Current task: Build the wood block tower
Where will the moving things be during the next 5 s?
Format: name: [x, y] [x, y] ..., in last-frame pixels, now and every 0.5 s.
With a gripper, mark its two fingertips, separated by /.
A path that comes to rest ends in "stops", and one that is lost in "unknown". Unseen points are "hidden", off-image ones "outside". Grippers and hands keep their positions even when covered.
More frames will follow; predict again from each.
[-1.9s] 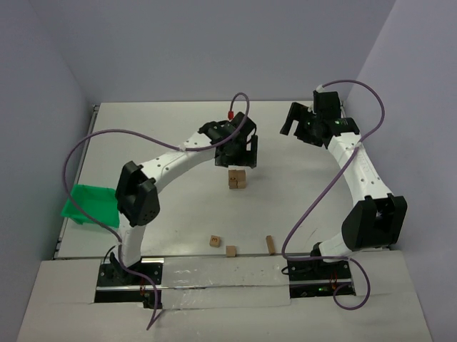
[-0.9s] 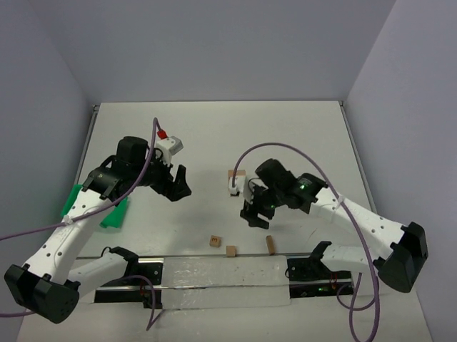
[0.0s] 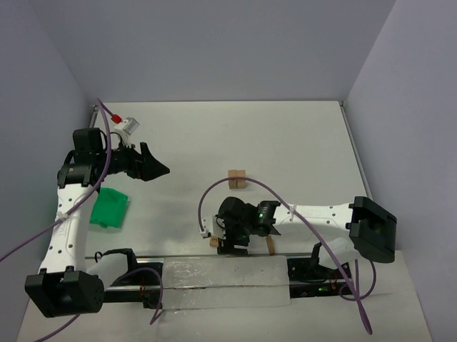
wooden cube marked 3: [215, 242] [215, 242] hidden hidden [207, 239] stops
plain wooden cube: [231, 251] hidden hidden hidden hidden [214, 238] stops
robot's left gripper: [155, 164]/[169, 169] [156, 164]/[169, 168] [153, 161]/[167, 166] [153, 161]/[167, 165] [152, 160]/[166, 164] [152, 160]/[166, 163] [151, 160]/[165, 163] [151, 160]/[165, 163] [150, 160]/[164, 163] stops
robot's right gripper: [231, 255]/[229, 234] [233, 257]/[230, 243] [229, 253]/[228, 244] [225, 249]/[224, 240] [219, 245]/[220, 236] [216, 241]/[217, 232] [216, 243]/[216, 234] [216, 243]/[217, 234] [215, 243]/[215, 234] [214, 248]/[215, 229] [208, 223]/[219, 201]

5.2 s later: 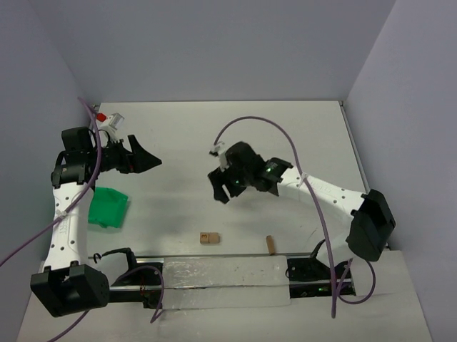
robot's left gripper: [147, 160]/[161, 160] [141, 159]/[157, 158] [139, 161]/[156, 161] [134, 162]/[153, 162] [132, 164]/[151, 164] [133, 165]/[152, 166] [133, 168]/[152, 168] stops
robot's right gripper: [215, 197]/[228, 186] [213, 195]/[234, 190] [221, 201]/[242, 194] [200, 225]/[223, 219] [199, 237]/[223, 232] [201, 239]/[225, 236] [200, 238]/[224, 234] stops

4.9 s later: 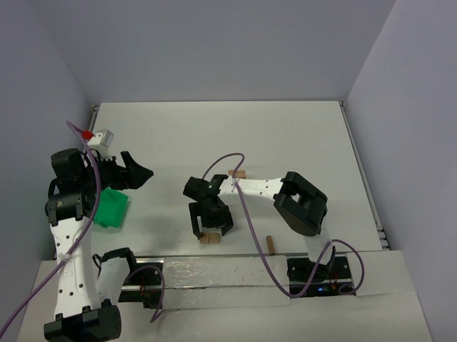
wooden cube marked 3: [204, 238] [206, 238] [208, 235] [210, 223] [217, 207] [231, 179] [260, 170] [275, 170] stops
plain wooden cube: [214, 238] [216, 238] [217, 234] [220, 223] [227, 207] [241, 179] [269, 170] [284, 170] stops
robot's right gripper: [199, 238]/[222, 234] [201, 238]/[219, 235] [203, 235]/[220, 232] [206, 223]/[223, 220] [213, 208]/[230, 204] [227, 178]/[244, 177] [269, 155]/[285, 156] [270, 170]/[285, 168] [270, 168]/[284, 166] [268, 168]/[288, 166] [269, 173]/[290, 173]

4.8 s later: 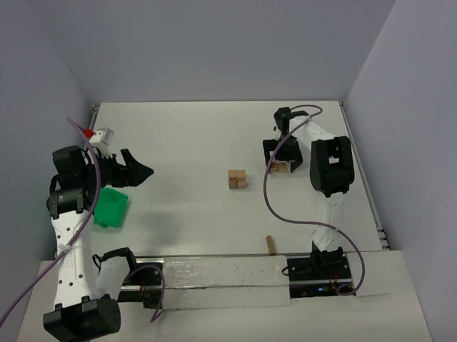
wooden cube marked 3: [273, 167] [273, 167] [273, 167] [273, 167] [274, 166] [275, 166] [275, 165] [268, 166] [252, 169] [239, 172] [233, 175]
plain wooden cube: [283, 167] [282, 167] [281, 167] [282, 167] [283, 167] [283, 167] [284, 166] [277, 166] [261, 168] [248, 171] [242, 174]
robot's right gripper: [269, 172]/[291, 172] [266, 171]/[287, 172] [264, 168]/[285, 170] [268, 169]/[288, 169] [271, 165]/[288, 164] [270, 167]/[290, 167] [271, 168]/[287, 167] [268, 163]/[284, 162] [252, 174]/[269, 173] [230, 178]/[248, 175] [230, 176]/[248, 173]

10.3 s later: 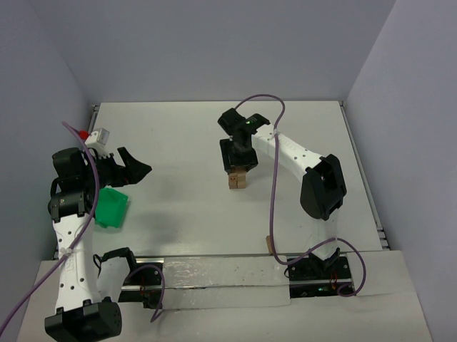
robot's left gripper: [132, 169]/[150, 166] [132, 169]/[150, 166] [133, 169]/[151, 167] [134, 168]/[152, 166] [162, 173]/[175, 178] [201, 187]/[204, 188] [216, 178]/[219, 179] [220, 173]/[225, 174] [222, 172]/[227, 173] stops
robot's right gripper: [230, 173]/[247, 170] [228, 173]/[248, 170] [223, 175]/[247, 171] [228, 176]/[251, 170] [233, 154]/[257, 145] [262, 168]/[284, 165] [257, 168]/[278, 167] [253, 168]/[274, 167] [251, 169]/[272, 168] stops

